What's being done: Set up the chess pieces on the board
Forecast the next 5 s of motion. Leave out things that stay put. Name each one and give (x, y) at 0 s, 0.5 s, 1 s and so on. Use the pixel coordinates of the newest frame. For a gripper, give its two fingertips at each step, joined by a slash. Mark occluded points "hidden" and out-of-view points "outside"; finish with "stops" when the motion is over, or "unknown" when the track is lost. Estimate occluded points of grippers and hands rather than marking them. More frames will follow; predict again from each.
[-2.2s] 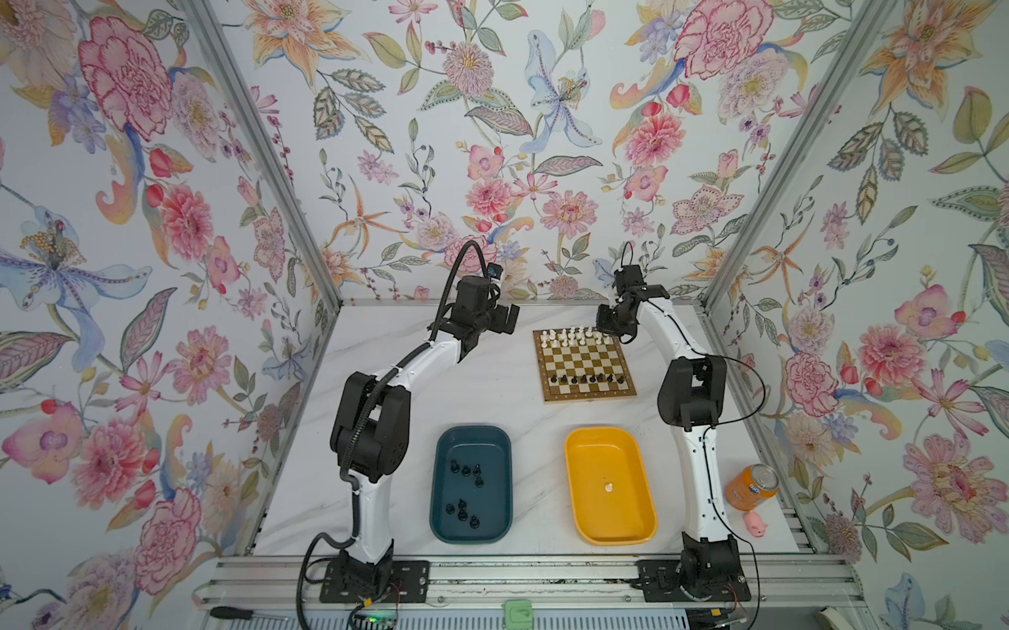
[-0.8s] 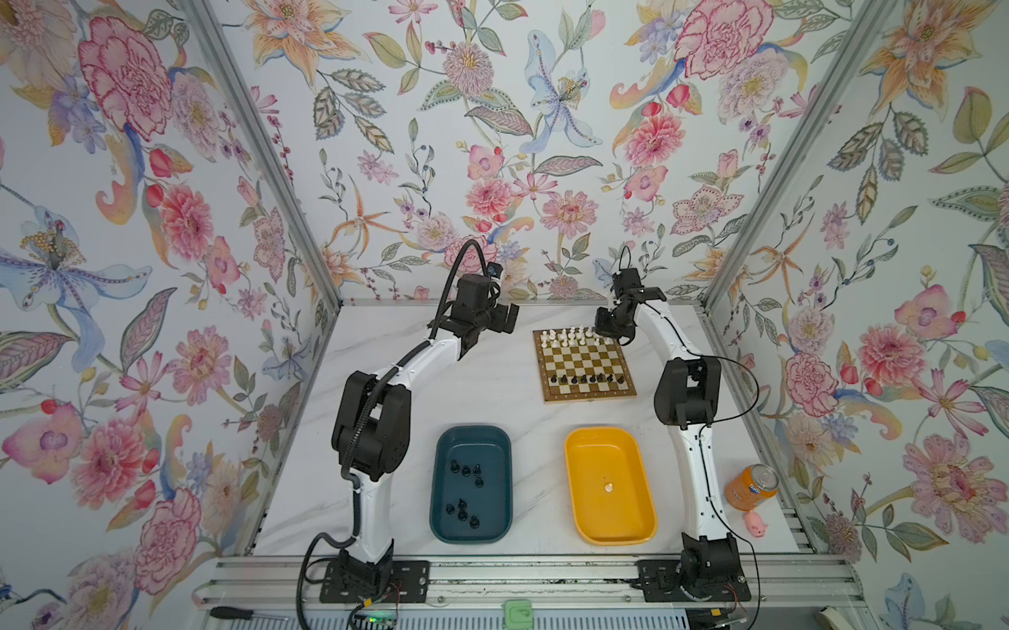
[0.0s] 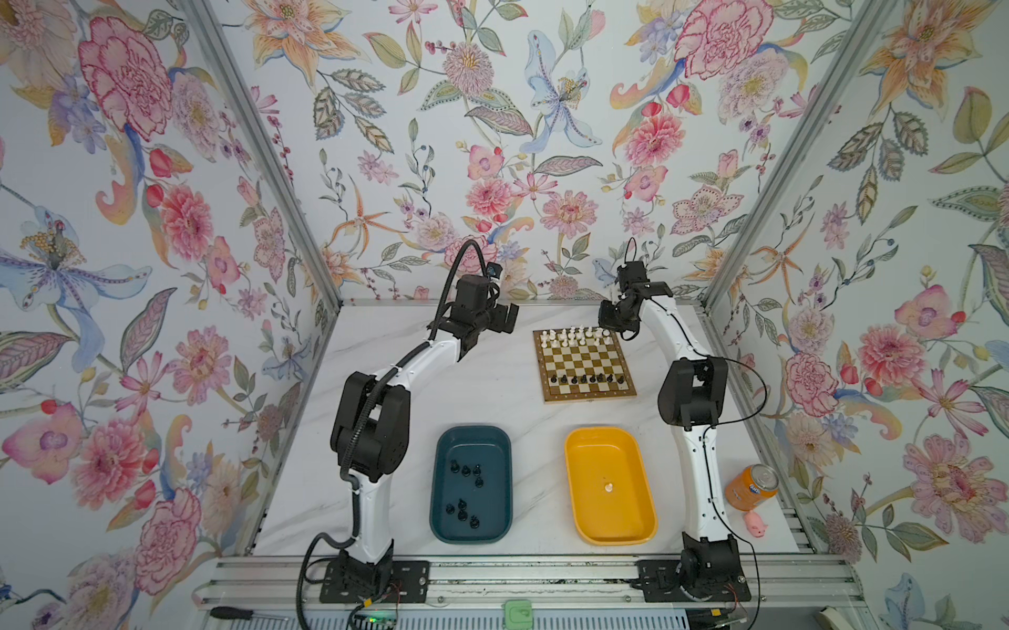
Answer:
robot's right gripper: (601, 325)/(605, 326) (607, 343)/(610, 343) (608, 346)/(612, 347) (606, 341)/(613, 343) (605, 341)/(612, 342) (604, 329)/(610, 331) (603, 328)/(609, 329) (604, 331)/(609, 332) stops

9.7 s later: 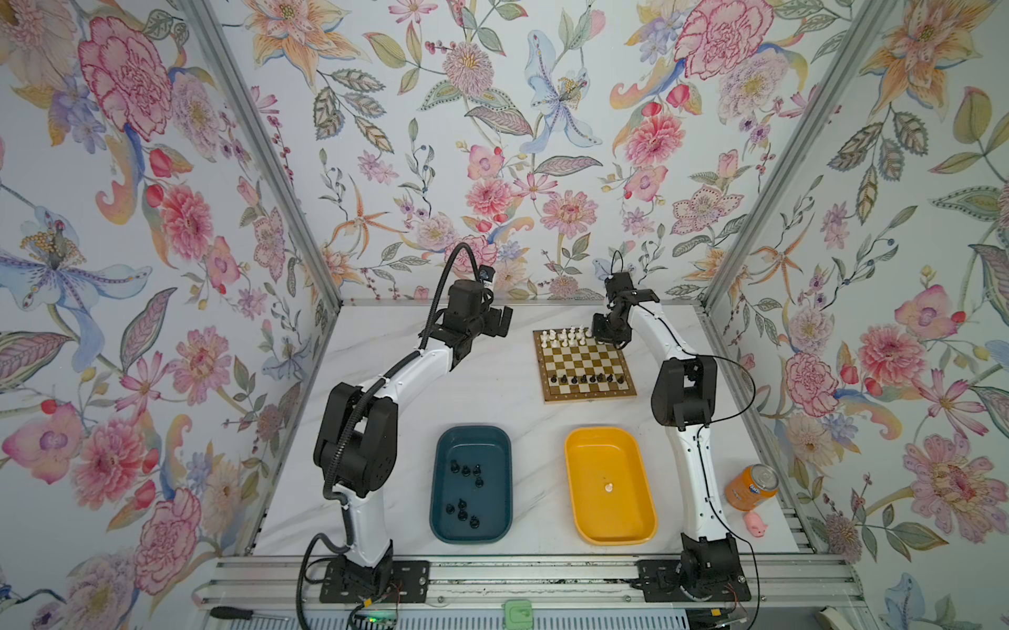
robot's left gripper: (472, 299)/(508, 309) (472, 299)/(508, 310) (473, 308)/(508, 320) (510, 348)/(544, 367) (516, 378)/(552, 397) (506, 381)/(544, 399) stops
robot's right gripper: (596, 338)/(604, 340) (595, 333)/(606, 335) (614, 331)/(624, 333) (615, 427)/(626, 428) (610, 474)/(619, 475) (609, 487)/(618, 488) stops

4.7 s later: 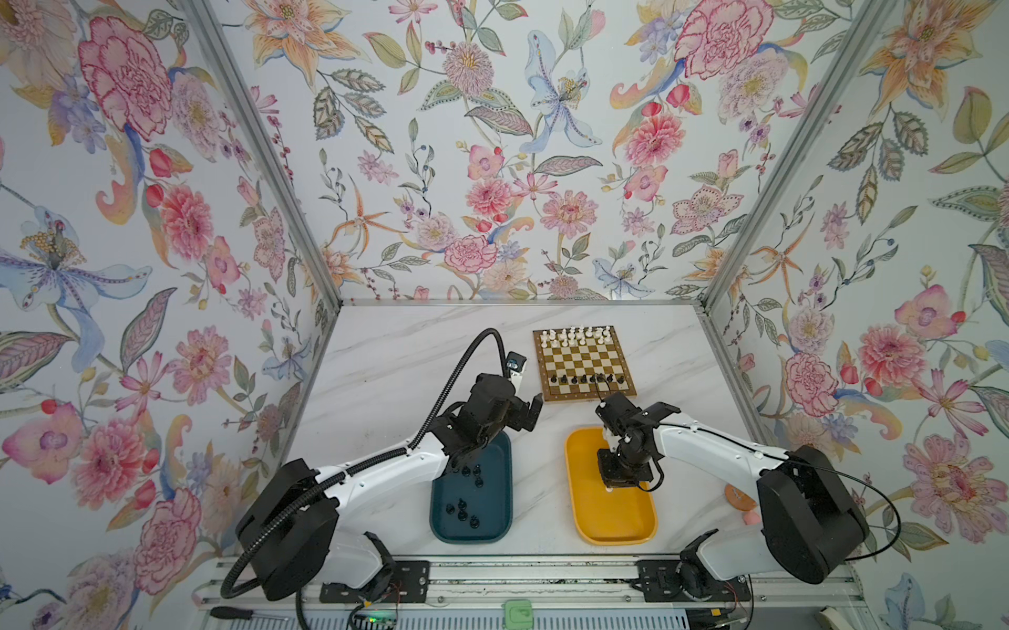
white chess pawn: (609, 487) hidden hidden hidden hidden hidden (590, 340) (590, 341) (590, 341) (590, 342) hidden
robot's left gripper: (503, 379)/(541, 397) (501, 379)/(539, 397) (493, 355)/(532, 372) (485, 334)/(522, 347) (478, 325)/(514, 337) (475, 323)/(511, 335) (470, 324)/(507, 336) (471, 321)/(507, 332) (472, 321)/(508, 332) (472, 320)/(508, 331) (451, 341)/(490, 350)
robot's right gripper: (607, 486)/(612, 486) (609, 483)/(611, 483) (605, 404)/(608, 404) (599, 350)/(601, 350) (599, 338)/(600, 338) (592, 340)/(594, 340) (589, 339)/(592, 339) (590, 339)/(593, 339) (588, 339)/(595, 339) (587, 330)/(595, 330) (585, 298)/(598, 298)

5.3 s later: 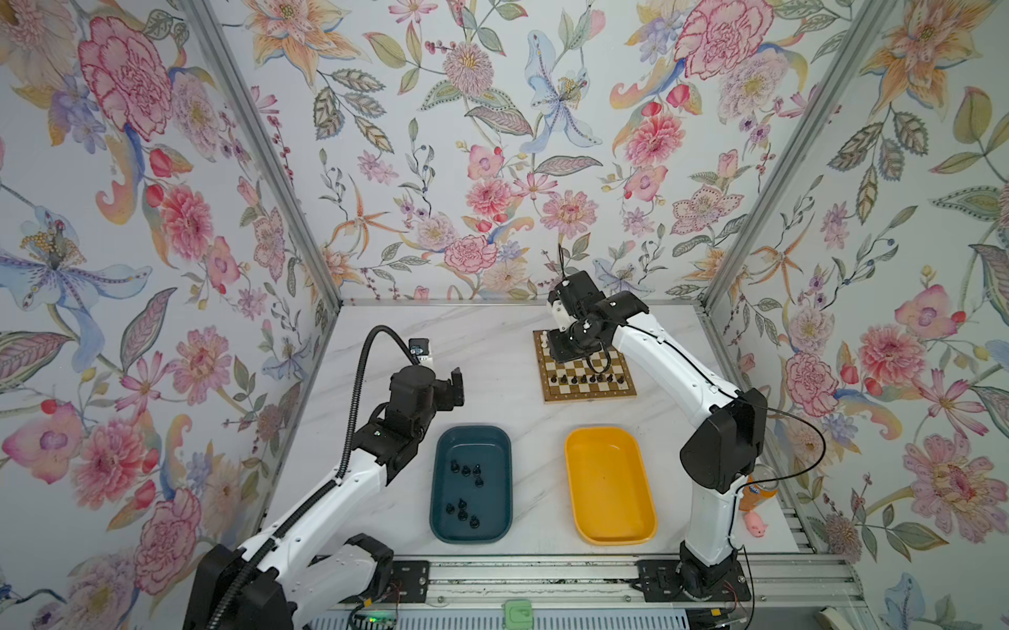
robot's left gripper: (419, 371)/(459, 371) (387, 423)/(428, 410) (386, 429)/(419, 417) (407, 431)/(432, 425) (409, 439)/(441, 429) (418, 403)/(451, 395) (382, 427)/(412, 410) (386, 428)/(410, 411) (402, 432)/(418, 416) stops
robot's right gripper: (552, 355)/(564, 351) (528, 430)/(541, 423) (489, 443)/(500, 436) (528, 405)/(545, 399) (541, 406)/(558, 400) (580, 375)/(597, 373) (491, 431)/(502, 424) (453, 458)/(462, 451) (450, 463)/(456, 458) stops

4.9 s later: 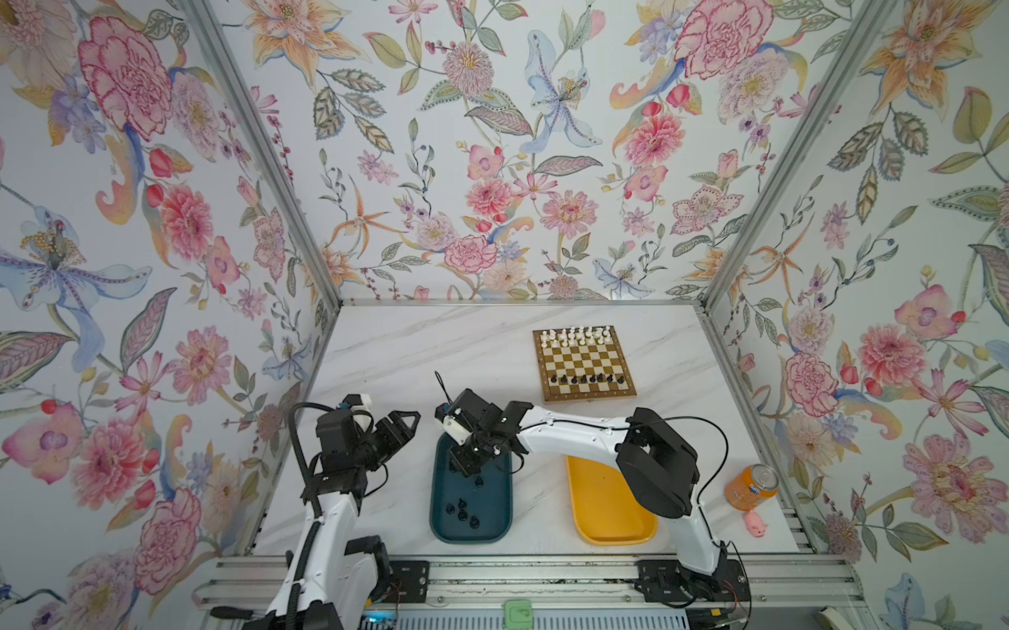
black chess piece: (454, 465) (454, 465) (453, 464) (452, 463) (452, 463) (452, 463) (478, 424) (511, 375) (575, 372) (600, 375) (600, 381)
robot's left gripper: (402, 431)/(418, 415) (402, 430)/(419, 415) (403, 430)/(419, 414) (402, 429)/(418, 414) (402, 429)/(418, 414) (402, 429)/(418, 414) (400, 425)/(416, 409) (406, 389)/(424, 374) (455, 359)/(476, 348) (482, 344)/(505, 336) (487, 339)/(511, 332)
robot's right gripper: (451, 468)/(456, 464) (452, 472)/(460, 467) (446, 463)/(453, 457) (446, 463)/(454, 457) (448, 463)/(454, 458) (450, 461)/(453, 459) (459, 433)/(461, 431) (506, 359)/(509, 358) (576, 365)/(579, 365) (604, 364)/(607, 365) (599, 374)/(602, 375)

